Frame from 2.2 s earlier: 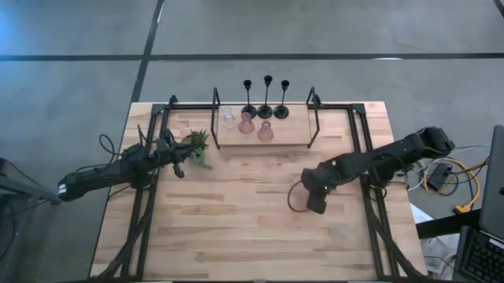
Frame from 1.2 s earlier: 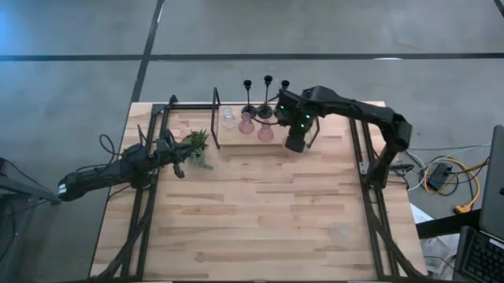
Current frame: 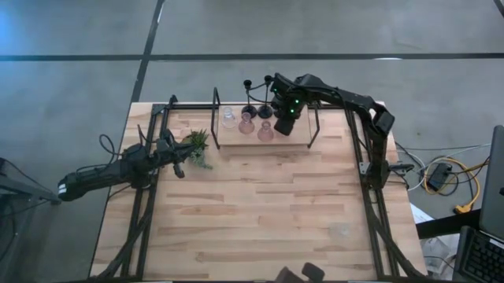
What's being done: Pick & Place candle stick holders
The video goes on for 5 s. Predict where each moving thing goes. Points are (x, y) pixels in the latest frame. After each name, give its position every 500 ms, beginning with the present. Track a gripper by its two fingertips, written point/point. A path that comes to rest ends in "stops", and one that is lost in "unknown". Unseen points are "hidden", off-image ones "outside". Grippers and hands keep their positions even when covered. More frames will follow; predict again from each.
robot's right gripper: (284, 124)/(284, 123) (285, 121)/(285, 120) (285, 121)/(286, 119) (284, 122)/(286, 119) (284, 120)/(286, 116) (285, 119)/(287, 115) (285, 119)/(287, 114) (289, 120)/(291, 114) (304, 153)/(306, 146) (332, 194)/(333, 189) (344, 215)/(345, 210)

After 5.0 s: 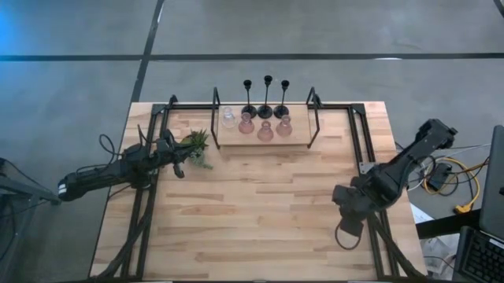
clear glass candle holder: (340, 231) (340, 231) (340, 231) (329, 224) (314, 189) (304, 155) (300, 134) (300, 123) stops
robot's right gripper: (344, 215)/(345, 210) (346, 226)/(347, 222) (343, 229)/(344, 225) (337, 225)/(337, 224) (318, 187)/(318, 186) (311, 151)/(311, 150) (303, 127)/(303, 126) (305, 117)/(305, 116) stops

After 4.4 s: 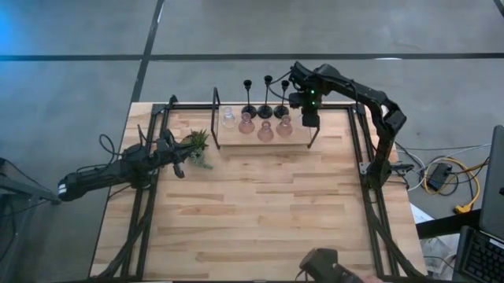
robot's right gripper: (303, 115)/(303, 114) (302, 115)/(302, 114) (302, 115)/(302, 115) (301, 115)/(301, 114) (300, 114)/(300, 112) (301, 114)/(301, 110) (302, 112)/(302, 108) (301, 111)/(302, 107) (301, 108)/(302, 104) (299, 118)/(299, 114) (290, 148)/(290, 147)

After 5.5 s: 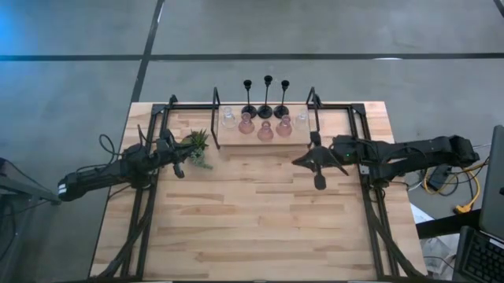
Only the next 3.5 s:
robot's right gripper: (291, 162)/(291, 162) (307, 167)/(307, 167) (314, 170)/(314, 170) stops

